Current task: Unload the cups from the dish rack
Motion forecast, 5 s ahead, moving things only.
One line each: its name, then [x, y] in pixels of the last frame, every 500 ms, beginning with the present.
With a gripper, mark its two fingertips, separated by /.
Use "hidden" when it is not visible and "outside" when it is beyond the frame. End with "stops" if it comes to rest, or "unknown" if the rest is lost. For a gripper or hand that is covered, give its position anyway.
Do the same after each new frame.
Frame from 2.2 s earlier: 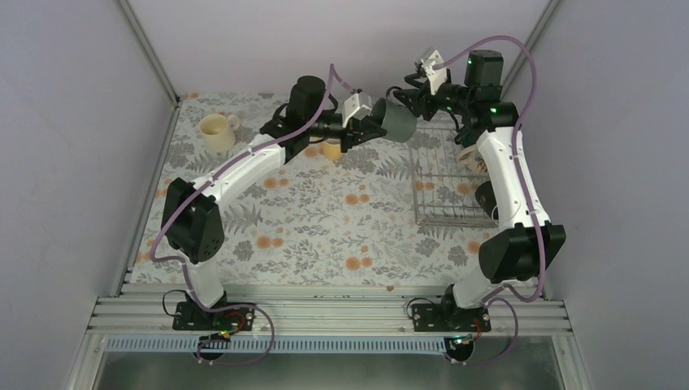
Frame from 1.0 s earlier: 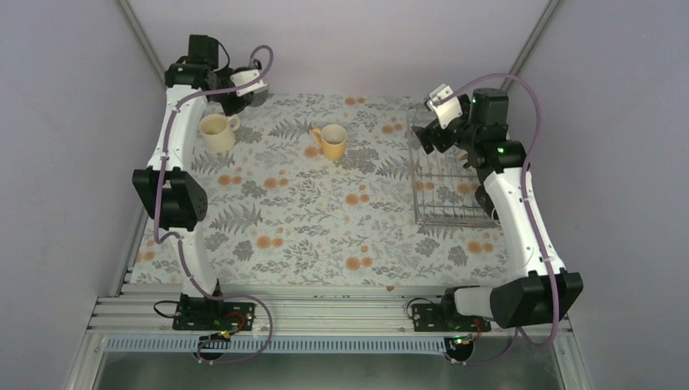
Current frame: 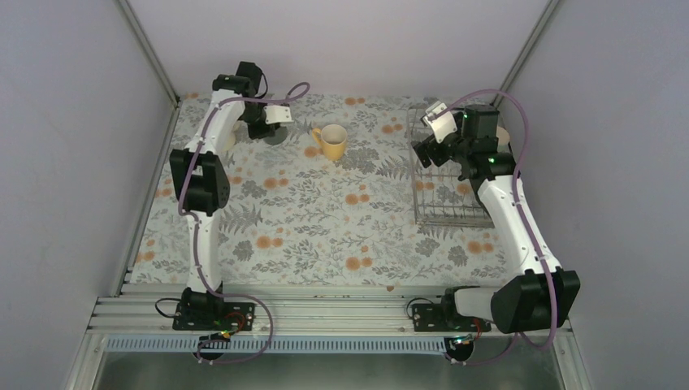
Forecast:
cream mug with red coral pattern: [481, 157] [481, 157] [481, 157] [481, 157] [481, 157] [481, 157] [488, 152] [489, 153] [479, 154] [462, 143] [443, 113]
robot's left gripper: [272, 134]/[272, 135] [270, 143]/[270, 145] [270, 133]/[272, 144] [280, 86]/[288, 117] [316, 108]/[327, 139] [323, 96]/[337, 126] [323, 98]/[337, 128] [323, 103]/[337, 133] [324, 104]/[338, 134] [334, 100]/[350, 133] [366, 81]/[381, 116]
robot's right gripper: [412, 144]/[442, 122] [413, 144]/[442, 122] [420, 142]/[451, 122] [469, 124]/[502, 113] [474, 158]/[497, 132] [468, 159]/[478, 133] [463, 162]/[470, 138] [467, 151]/[469, 141] [469, 138]/[470, 135] [464, 113]/[466, 111] [438, 86]/[440, 83]

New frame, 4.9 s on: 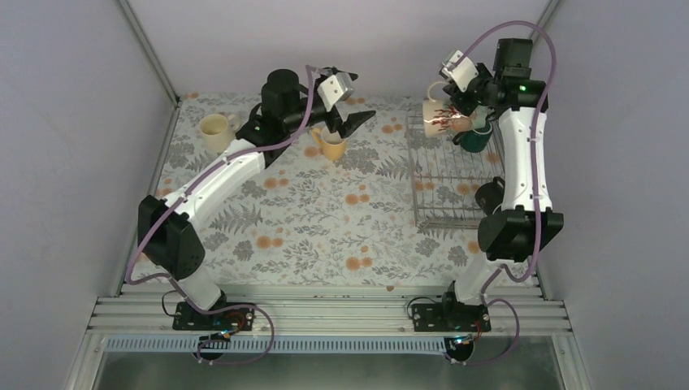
cream mug with red coral pattern: [447, 116] [428, 102] [424, 99] [413, 108] [354, 113] [271, 128] [217, 162] [209, 183] stops
robot's left gripper: [357, 78]/[374, 113] [380, 95]/[393, 126] [407, 109]/[411, 122] [408, 126]/[409, 129] [364, 141]/[365, 143] [253, 144]/[254, 147] [210, 180]/[211, 183] [212, 196]/[212, 198] [209, 186]/[210, 194] [193, 126]/[203, 157] [241, 91]/[265, 121]
robot's right gripper: [445, 89]/[447, 86] [428, 72]/[430, 70] [422, 67]/[424, 64] [418, 77]/[425, 70] [423, 95]/[454, 66] [426, 120]/[455, 93] [420, 151]/[448, 128] [420, 151]/[449, 130] [421, 151]/[450, 131] [444, 138]/[477, 122] [447, 126]/[470, 114]

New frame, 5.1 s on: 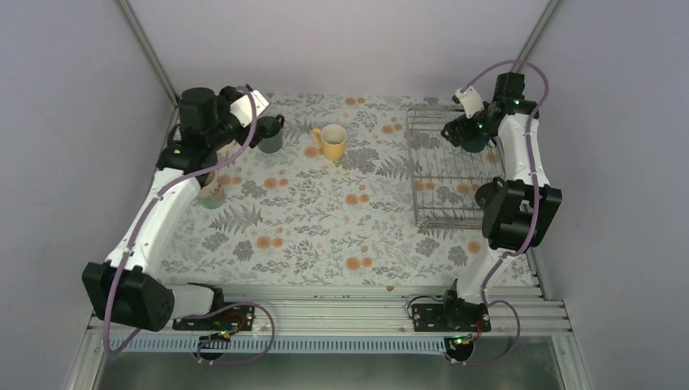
dark green mug: [474, 135] [474, 135] [478, 132] [477, 131] [478, 132] [478, 134] [457, 149] [454, 131] [412, 119] [400, 119] [394, 120]
robot's left gripper: [248, 92]/[272, 119] [274, 89]/[298, 114] [277, 91]/[301, 116] [279, 98]/[302, 123] [281, 99]/[304, 124] [284, 99]/[306, 125] [294, 103]/[315, 132] [326, 89]/[344, 122] [373, 103]/[384, 130] [386, 120]/[391, 133] [392, 132]/[393, 134]
robot's right gripper: [442, 134]/[467, 119] [453, 143]/[471, 116] [460, 143]/[470, 115] [459, 139]/[467, 115] [459, 133]/[462, 122] [463, 125]/[464, 121] [456, 130]/[457, 128] [452, 107]/[455, 104] [411, 99]/[413, 97] [402, 95]/[404, 93] [400, 99]/[402, 97]

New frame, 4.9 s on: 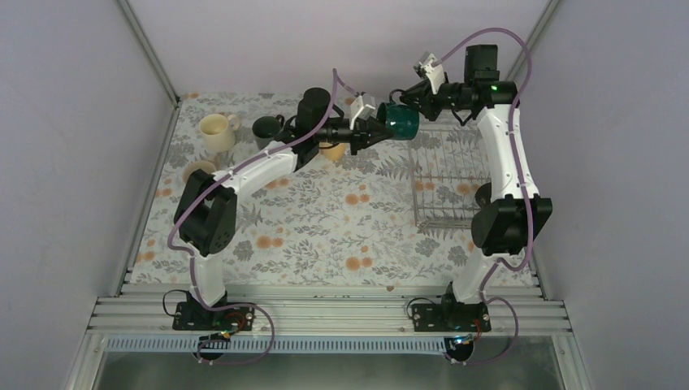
dark green mug: [398, 120] [376, 121] [305, 133] [261, 186] [262, 191] [267, 189] stops
robot's left gripper: [393, 132]/[393, 133] [374, 136]/[375, 138] [291, 152]/[291, 154] [260, 197]/[260, 199] [261, 202]/[261, 204] [265, 194]/[265, 200] [265, 161]/[263, 185] [327, 127]/[333, 156] [351, 130]/[358, 157] [368, 138]/[374, 166] [392, 137]/[399, 168]
robot's right gripper: [401, 98]/[402, 96] [401, 113]/[421, 87] [422, 155]/[447, 129] [425, 168]/[451, 143] [431, 171]/[461, 148] [439, 174]/[472, 154] [467, 179]/[504, 164] [496, 173]/[528, 165] [488, 179]/[506, 177] [489, 188]/[495, 188] [497, 174]/[501, 173]

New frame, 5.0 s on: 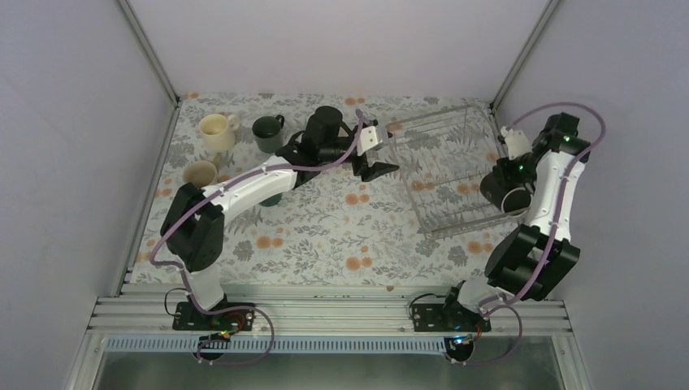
black mug: [505, 191] [503, 199] [495, 204] [492, 205] [501, 189] [500, 165] [463, 164] [456, 163] [450, 167] [445, 169] [442, 167]
wire dish rack: [453, 169] [449, 179] [444, 183] [443, 185] [445, 179] stops
robot's left gripper: [392, 137]/[398, 168] [413, 145]/[417, 172] [407, 157]/[411, 183] [406, 161]/[410, 185] [415, 163]/[418, 189] [418, 163]/[420, 190] [428, 161]/[425, 186] [433, 164]/[429, 188] [420, 158]/[421, 186] [423, 159]/[421, 181] [420, 168]/[420, 169]
robot's right gripper: [497, 175]/[500, 174] [491, 184]/[494, 183] [486, 190]/[489, 189] [482, 193]/[485, 192] [496, 172]/[499, 171] [496, 151]/[499, 149] [460, 151]/[463, 149] [450, 152]/[452, 150] [447, 156]/[449, 153] [444, 158]/[446, 156] [439, 154]/[440, 152]

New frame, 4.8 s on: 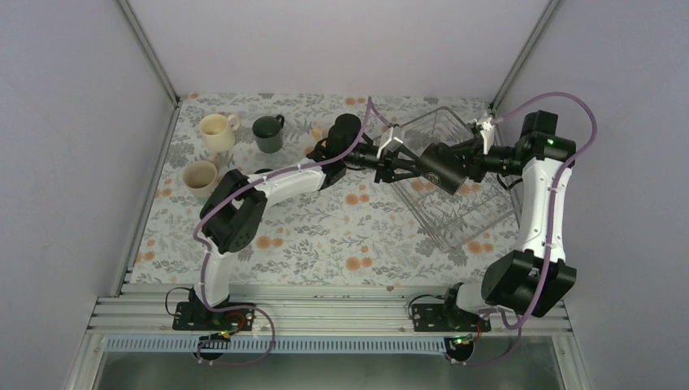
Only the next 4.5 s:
black mug: [442, 168] [439, 169] [423, 166] [383, 155] [338, 168] [312, 188] [324, 189] [327, 188] [333, 186] [333, 186]
robot's left gripper: [422, 164]/[421, 174] [421, 170]/[421, 171] [408, 171]/[408, 173] [373, 158]/[373, 159] [321, 185]/[321, 186] [318, 190]/[317, 191] [328, 195]/[328, 196] [331, 176]/[325, 206] [289, 99]/[310, 134] [224, 134]/[260, 153]
robot's right gripper: [442, 155]/[443, 153] [437, 154]/[441, 148] [431, 157]/[443, 139] [437, 161]/[461, 144] [441, 165]/[467, 152] [439, 172]/[467, 158] [439, 174]/[466, 160] [439, 176]/[467, 161] [436, 190]/[467, 172] [431, 196]/[462, 178]

